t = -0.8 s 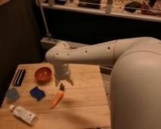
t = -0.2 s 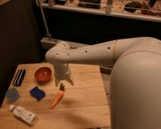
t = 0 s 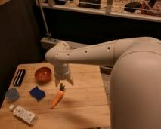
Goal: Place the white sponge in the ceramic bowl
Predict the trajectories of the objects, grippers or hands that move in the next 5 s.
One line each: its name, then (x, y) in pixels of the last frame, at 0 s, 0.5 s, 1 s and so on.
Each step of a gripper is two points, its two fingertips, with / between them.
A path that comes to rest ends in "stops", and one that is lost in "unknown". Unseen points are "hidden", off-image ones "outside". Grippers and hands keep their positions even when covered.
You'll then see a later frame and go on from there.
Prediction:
robot's right gripper: (57, 85)/(72, 83) (57, 85)/(72, 83) (57, 85)/(72, 83) (50, 84)/(65, 79) (35, 88)/(49, 79) (27, 90)/(39, 80) (28, 94)/(38, 82) (30, 96)/(39, 84) (31, 98)/(40, 86) (31, 99)/(40, 87) (31, 98)/(38, 89)

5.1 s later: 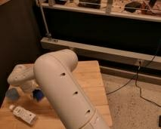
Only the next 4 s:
blue wavy sponge: (37, 94) (35, 92) (34, 81) (33, 71) (35, 65) (41, 66) hidden hidden hidden
robot's right gripper: (32, 97)/(37, 90) (29, 90)/(30, 89) (19, 75)/(20, 74) (25, 64)/(26, 64) (34, 59)/(34, 59) (39, 63)/(39, 63) (39, 70)/(45, 65) (36, 75)/(49, 66) (35, 75)/(48, 66)

